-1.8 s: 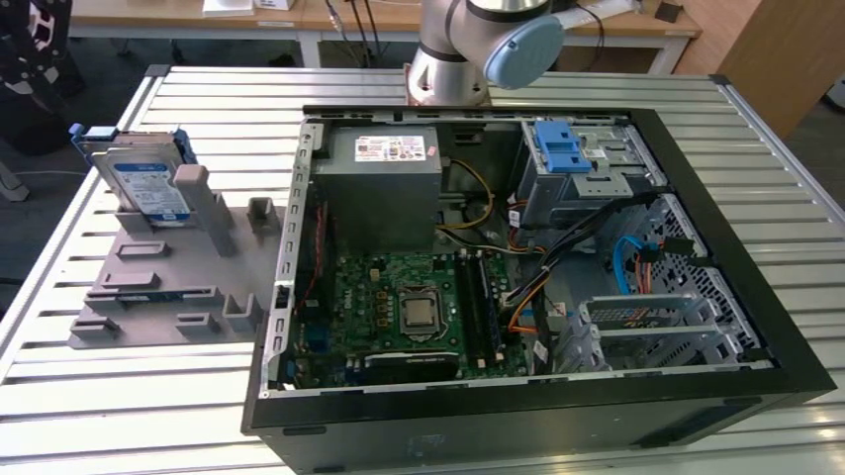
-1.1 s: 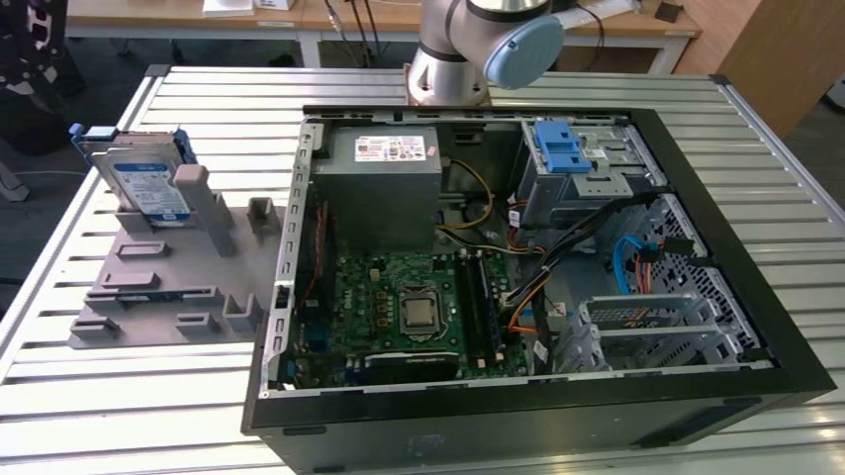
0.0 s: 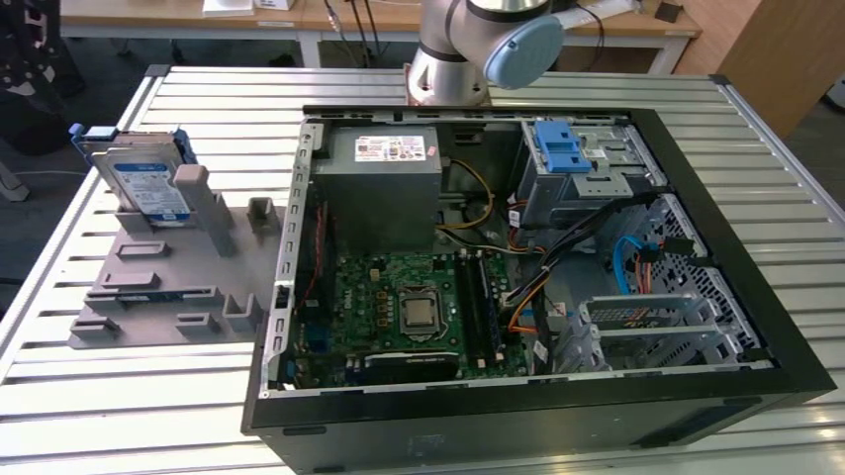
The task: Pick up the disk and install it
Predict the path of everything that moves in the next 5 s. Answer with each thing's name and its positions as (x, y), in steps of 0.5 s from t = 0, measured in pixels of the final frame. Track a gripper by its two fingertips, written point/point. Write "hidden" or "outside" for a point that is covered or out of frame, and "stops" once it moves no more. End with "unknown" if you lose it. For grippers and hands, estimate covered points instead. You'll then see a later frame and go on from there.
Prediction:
gripper: (57, 113)/(56, 114) (56, 114)/(56, 114) (56, 114)/(56, 114) (64, 115)/(63, 115) (68, 116)/(68, 116) (74, 117)/(73, 117) (79, 118)/(79, 118) (85, 114)/(82, 118) (92, 111)/(80, 126) (96, 109)/(80, 136) (96, 112)/(81, 139)

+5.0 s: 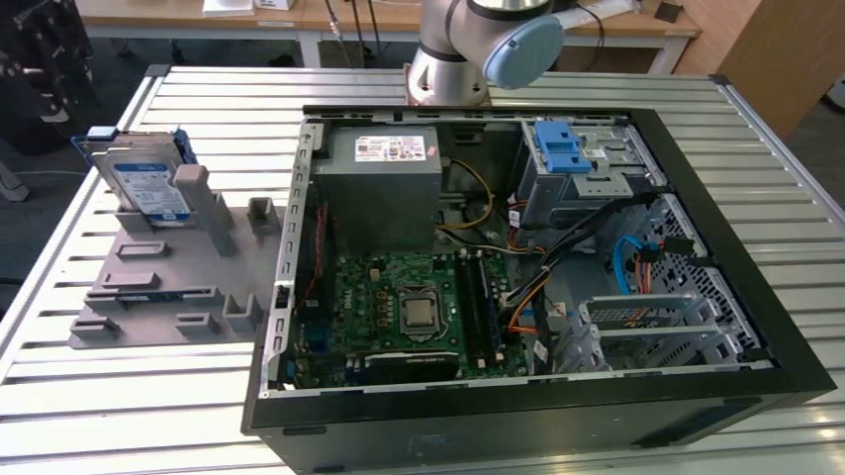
gripper: (96, 112)/(81, 139) (96, 113)/(82, 140) (96, 115)/(84, 142) (100, 118)/(88, 145) (105, 117)/(90, 148) (108, 119)/(93, 150) (110, 123)/(95, 154) (111, 126)/(97, 157) (112, 128)/(98, 159) (114, 132)/(99, 162) (116, 135)/(101, 166)

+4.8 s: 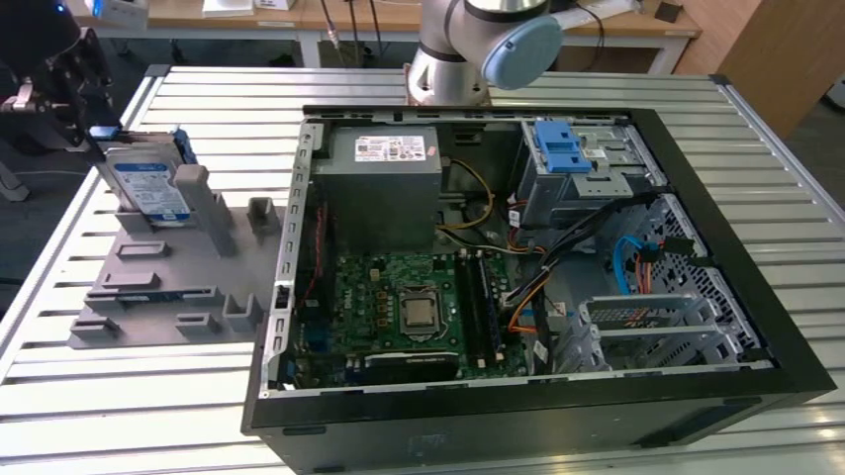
gripper: (115, 134)/(100, 164) (117, 137)/(103, 168) (118, 141)/(106, 167) (118, 142)/(107, 168) (120, 145)/(109, 170) (122, 148)/(111, 174) (124, 150)/(113, 175) (123, 154)/(114, 174) stops

